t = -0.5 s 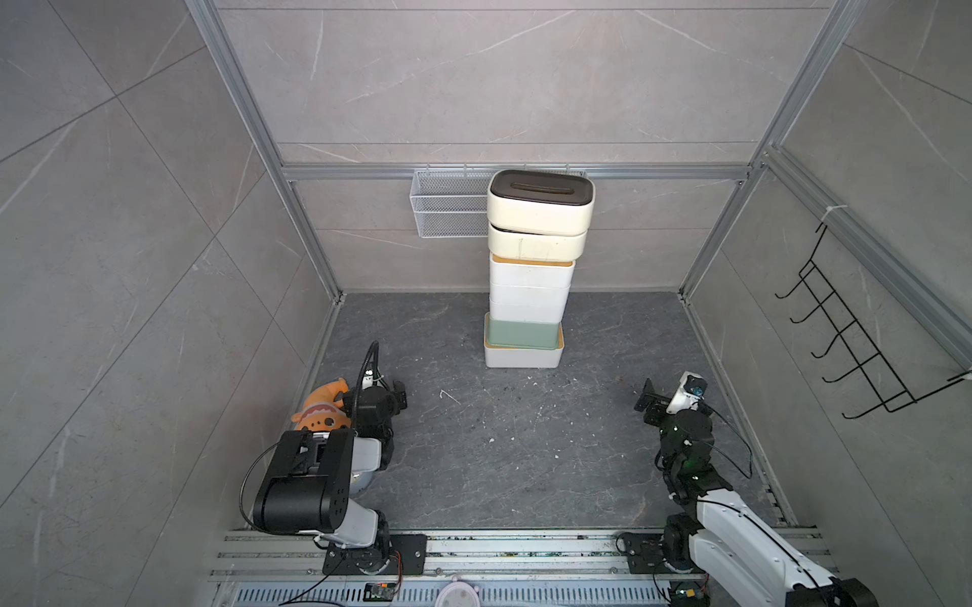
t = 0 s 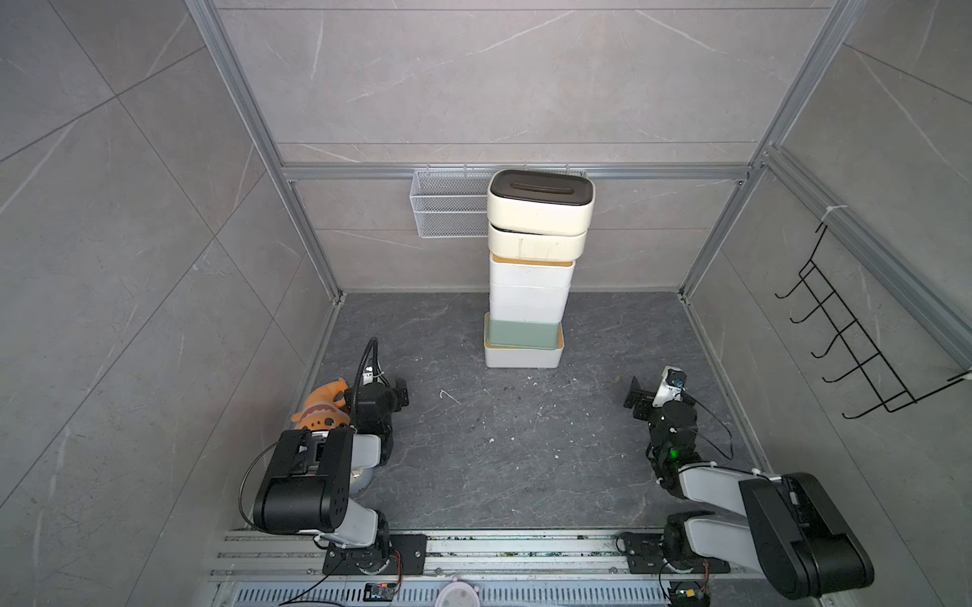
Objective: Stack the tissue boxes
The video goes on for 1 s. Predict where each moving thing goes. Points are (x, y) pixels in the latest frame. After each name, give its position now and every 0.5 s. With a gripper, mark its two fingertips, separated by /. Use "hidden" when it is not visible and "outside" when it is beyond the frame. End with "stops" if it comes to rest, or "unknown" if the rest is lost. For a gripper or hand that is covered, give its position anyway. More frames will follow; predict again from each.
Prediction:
robot's right gripper: (634, 378)/(674, 387) (618, 367)/(656, 370) (618, 369)/(655, 372)

